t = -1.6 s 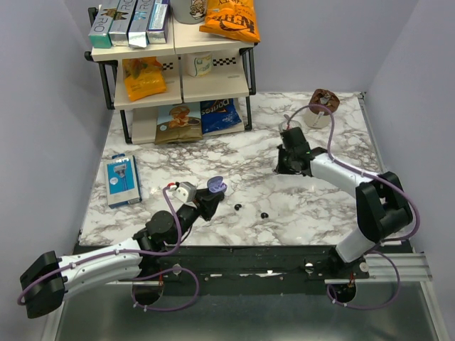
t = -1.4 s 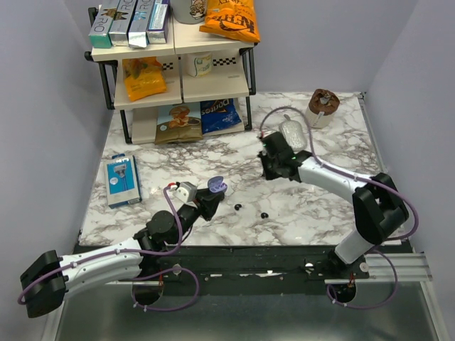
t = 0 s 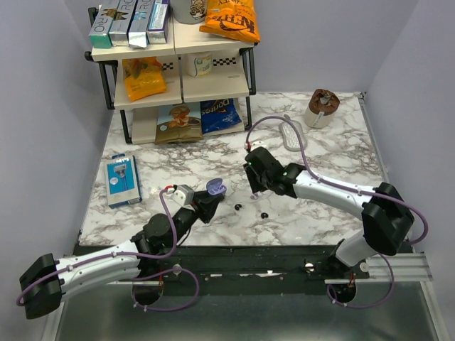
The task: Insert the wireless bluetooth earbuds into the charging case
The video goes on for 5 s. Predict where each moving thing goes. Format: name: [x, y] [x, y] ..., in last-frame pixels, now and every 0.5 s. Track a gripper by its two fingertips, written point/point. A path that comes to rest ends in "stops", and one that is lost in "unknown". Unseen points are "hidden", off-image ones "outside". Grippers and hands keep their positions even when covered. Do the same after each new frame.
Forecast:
purple earbud: [254, 196] [254, 196] [254, 196] [254, 196] [253, 196] [253, 194] [252, 193] [255, 190] [266, 180] [272, 174] [272, 174]
robot's right gripper: [253, 183]/[262, 180] [259, 195]/[265, 197] [259, 199]/[264, 201] [258, 197]/[263, 199] [258, 197]/[263, 200] [257, 194]/[261, 197] [256, 194]/[256, 194] [260, 195]/[260, 195] [274, 191]/[275, 191] [279, 170]/[284, 171] [272, 171]/[281, 172]

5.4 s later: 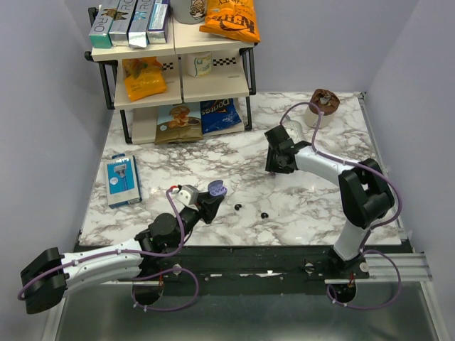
lavender charging case: [218, 188] [218, 189] [218, 189] [218, 189] [218, 190] [218, 190] [218, 189] [219, 188] [227, 188] [252, 179] [264, 171]
purple earbud: [272, 173] [272, 174] [272, 174] [272, 174] [272, 174] [272, 174] [272, 175] [274, 167] [277, 162] [284, 161] [289, 157]
robot's left gripper: [218, 191]/[223, 195] [217, 192]/[223, 195] [218, 192]/[223, 196] [219, 193]/[224, 196] [219, 193]/[224, 196] [219, 193]/[225, 196] [219, 192]/[224, 196] [219, 192]/[224, 195] [227, 193]/[232, 197] [252, 180]/[257, 185] [264, 175]/[267, 181]
robot's right gripper: [270, 169]/[279, 171] [275, 171]/[285, 173] [279, 170]/[286, 171] [275, 170]/[282, 171] [274, 173]/[281, 173] [274, 175]/[276, 175] [275, 175]/[275, 175] [280, 170]/[280, 170] [282, 159]/[282, 159] [287, 159]/[287, 159] [295, 153]/[295, 153]

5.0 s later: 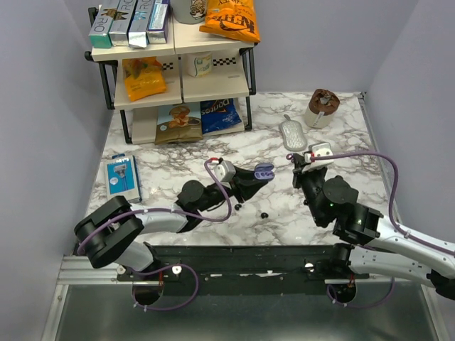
lavender charging case: [264, 171] [276, 169] [277, 169] [277, 170] [277, 167] stops
purple earbud: [289, 157] [286, 151] [282, 156] [278, 160] [276, 162] [275, 164] stops
robot's left gripper: [265, 174]/[268, 180] [275, 172]/[278, 178] [274, 171]/[277, 177] [277, 173]/[279, 180] [277, 171]/[279, 177] [276, 167]/[279, 173] stops
robot's right gripper: [295, 153]/[295, 153] [291, 147]/[291, 147] [286, 150]/[286, 150] [281, 155]/[281, 155] [279, 158]/[279, 158] [277, 159]/[277, 159] stops

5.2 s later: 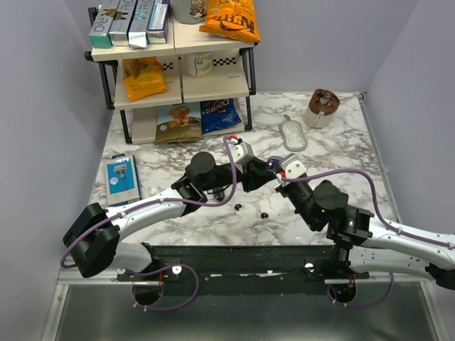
lavender charging case: [275, 164] [276, 164] [275, 164] [275, 164] [275, 163] [276, 162] [274, 163] [268, 168] [261, 173] [259, 179] [258, 181]
purple earbud: [272, 165] [272, 166] [272, 166] [271, 166] [271, 165] [271, 163] [269, 164] [262, 169] [256, 174] [253, 180] [253, 183]
robot's left gripper: [275, 167]/[278, 173] [275, 167]/[278, 174] [276, 167]/[278, 174] [275, 167]/[278, 174] [275, 167]/[278, 173] [275, 165]/[277, 172] [274, 165]/[277, 171] [263, 168]/[265, 175] [262, 172]/[263, 179] [260, 181]/[261, 189] [260, 183]/[260, 191]
robot's right gripper: [274, 160]/[274, 160] [275, 160]/[275, 160] [275, 161]/[275, 161] [272, 163]/[277, 159] [272, 163]/[281, 157] [272, 164]/[280, 158] [280, 158]/[290, 152] [279, 160]/[284, 156] [262, 185]/[268, 177] [258, 191]/[266, 178] [256, 186]/[265, 174]

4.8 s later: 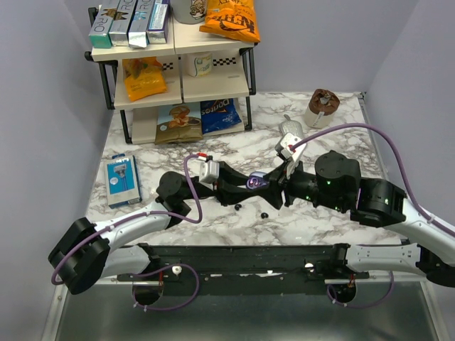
robot's right gripper: [254, 189]/[263, 177] [255, 186]/[264, 175] [255, 188]/[264, 177] [252, 191]/[261, 180] [253, 188]/[263, 178] [260, 181]/[265, 176] [258, 181]/[263, 177] [259, 181]/[268, 174] [264, 177]/[272, 172] stops

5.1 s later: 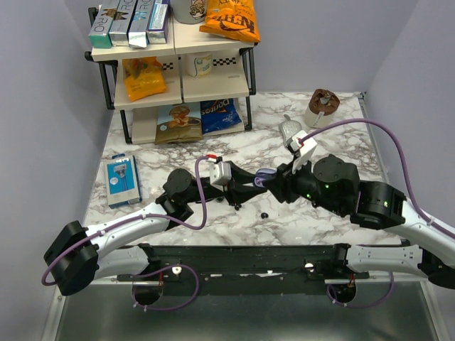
lavender charging case: [265, 178] [268, 186] [267, 188] [266, 187] [261, 184] [247, 168] [244, 162] [244, 162] [240, 163] stops
robot's left gripper: [267, 181]/[268, 189] [268, 187]/[269, 195] [267, 188]/[268, 197] [267, 187]/[268, 196] [265, 182]/[267, 190] [234, 164]/[238, 165] [248, 156]/[252, 155] [244, 164]/[249, 163] [229, 166]/[239, 165] [191, 164]/[211, 157] [201, 188]/[221, 186]
robot's right gripper: [264, 180]/[272, 174] [284, 166]/[292, 160] [266, 168]/[275, 162] [263, 174]/[271, 168] [265, 175]/[277, 167] [281, 163]/[296, 160] [280, 167]/[294, 164] [281, 167]/[295, 164] [280, 168]/[294, 165] [279, 173]/[293, 170] [274, 177]/[288, 173]

